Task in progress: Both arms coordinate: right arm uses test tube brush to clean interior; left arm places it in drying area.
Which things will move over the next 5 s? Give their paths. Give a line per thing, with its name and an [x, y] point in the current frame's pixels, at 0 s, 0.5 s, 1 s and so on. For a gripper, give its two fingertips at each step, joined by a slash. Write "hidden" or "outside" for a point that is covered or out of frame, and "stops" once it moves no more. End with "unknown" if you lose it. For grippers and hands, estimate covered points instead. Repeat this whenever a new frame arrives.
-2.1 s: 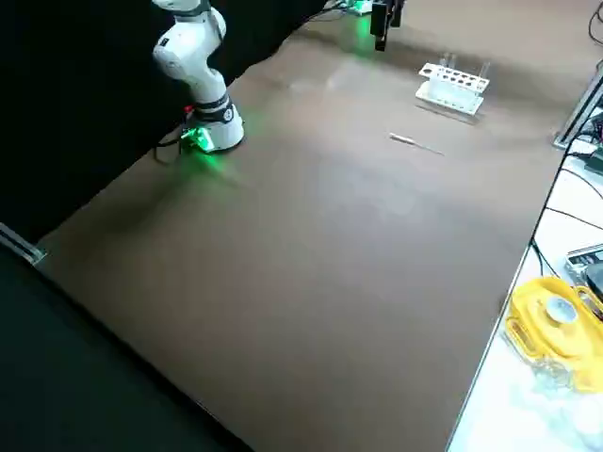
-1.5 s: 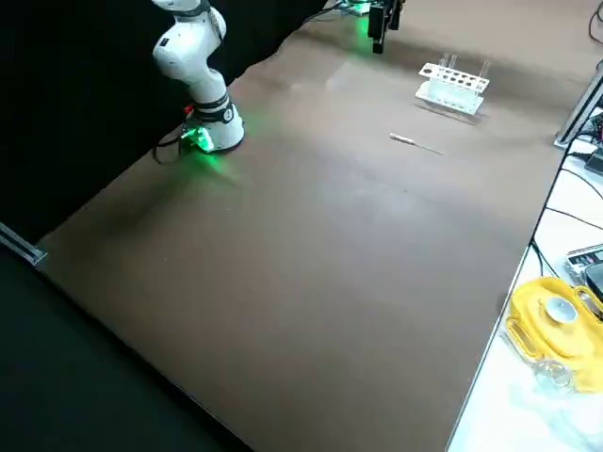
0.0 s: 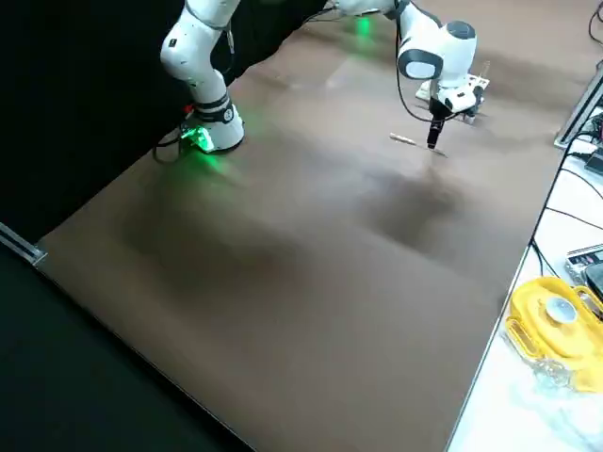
test tube brush: [416, 144] [416, 144] [416, 144] [416, 144] [416, 144] [423, 128] [432, 110] [445, 89] [464, 64] hidden hidden
left gripper: [431, 148]/[440, 127] [429, 150]/[437, 133] [427, 152]/[435, 139] [428, 151]/[434, 142] [429, 149]/[433, 145] [436, 128]/[439, 124] [444, 103]/[447, 100] [455, 76]/[458, 73] [469, 46]/[472, 43] [474, 35]/[477, 33] [472, 38]/[475, 35]

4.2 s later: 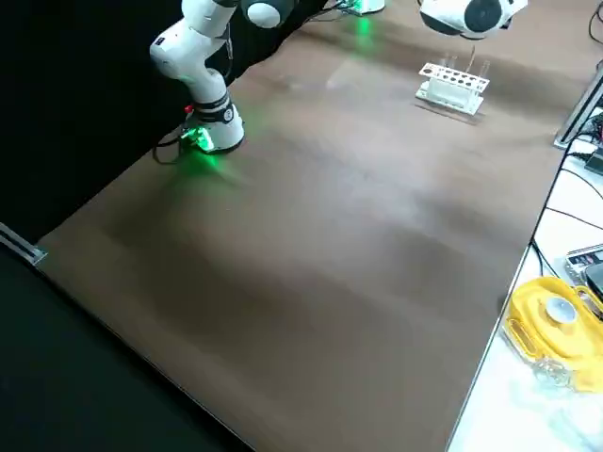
left gripper: [475, 34]/[478, 31] [473, 36]/[476, 34] [472, 39]/[474, 36] [470, 42]/[473, 39] [469, 43]/[472, 40] [469, 44]/[471, 42] [468, 46]/[471, 43] [467, 48]/[470, 46] [465, 55]/[468, 52] [463, 61]/[466, 58] [461, 65]/[464, 62]

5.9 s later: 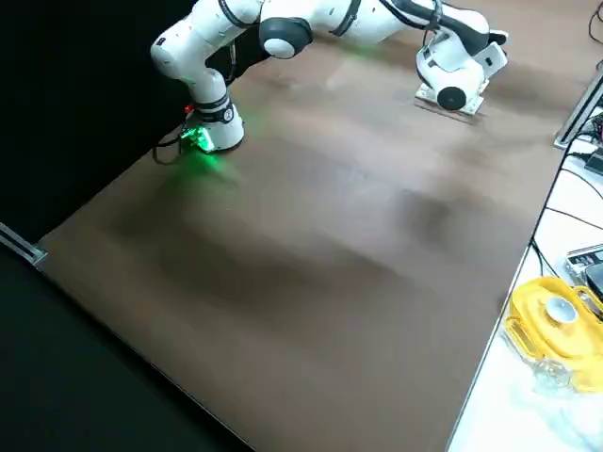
left gripper: [459, 72]/[462, 69] [461, 70]/[464, 67] [463, 68]/[465, 65] [465, 64]/[468, 62] [467, 61]/[470, 58] [470, 62]/[472, 59] [472, 79]/[475, 76] [474, 96]/[477, 92] [470, 108]/[475, 106] [467, 121]/[473, 119] [458, 130]/[464, 128]
right gripper: outside outside outside outside outside [520, 42]/[506, 34] [506, 58]/[490, 51] [494, 73]/[474, 66] [492, 75]/[473, 69] stops

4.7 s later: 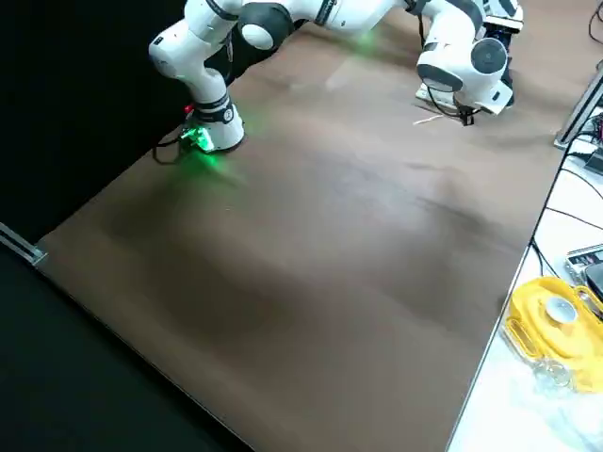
test tube brush: [442, 116] [437, 121] [432, 125] [427, 130] [426, 135] [426, 139] stops
clear glass test tube: hidden hidden hidden hidden hidden hidden hidden hidden [498, 47] [500, 41] [502, 35]
left gripper: [465, 125]/[472, 123] [455, 132]/[460, 130] [444, 139]/[449, 136] [434, 146]/[438, 142] [432, 145]/[439, 135] [429, 145]/[440, 129] [427, 131]/[440, 111] [425, 83]/[440, 61] [414, 52]/[430, 28] [392, 44]/[404, 21] [370, 37]/[378, 13]
right gripper: [491, 79]/[472, 73] [489, 79]/[474, 74] [487, 80]/[476, 75] [485, 80]/[478, 76] [486, 78]/[478, 74] [486, 76]/[479, 73] [488, 72]/[481, 70] [495, 64]/[487, 62] [500, 56]/[494, 53] [504, 49]/[502, 43] [508, 41]/[511, 32]

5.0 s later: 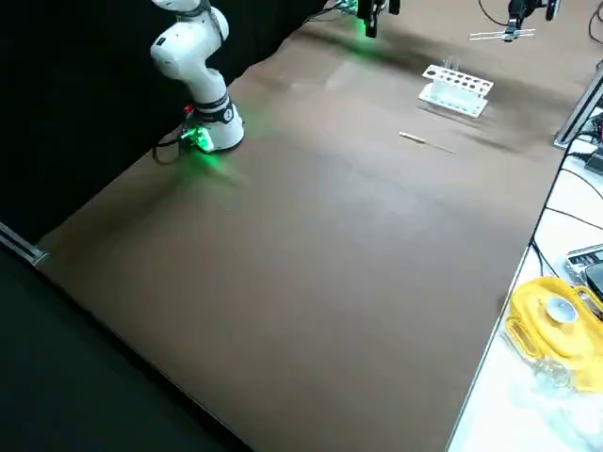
clear glass test tube: [502, 35] [506, 34] [504, 34] [503, 33] [501, 34] [499, 43] [497, 52] [496, 56] stops
left gripper: [370, 37]/[378, 13] [354, 50]/[373, 26] [355, 56]/[374, 32] [357, 62]/[374, 38] [359, 67]/[375, 43] stops
right gripper: [508, 41]/[511, 32] [507, 43]/[512, 34] [504, 43]/[505, 36] [502, 42]/[499, 38] [499, 42]/[493, 40] [498, 48]/[491, 46] [498, 54]/[490, 52] [497, 57]/[489, 55] [496, 59]/[489, 58] stops

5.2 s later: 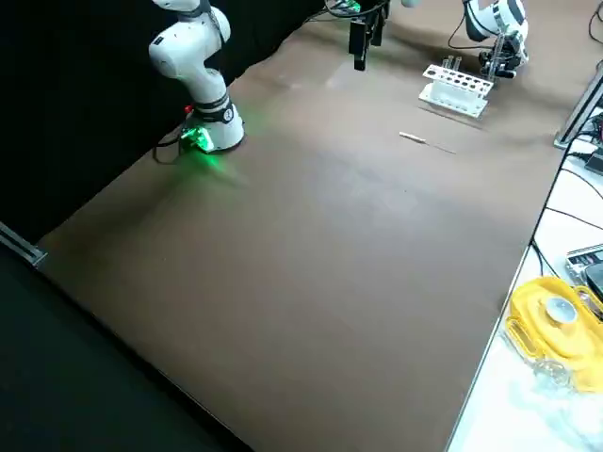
clear glass test tube: [494, 60] [493, 63] [492, 65] [492, 65] [492, 65] [492, 65] [492, 65] [492, 65] [492, 65] [497, 59] [504, 53]

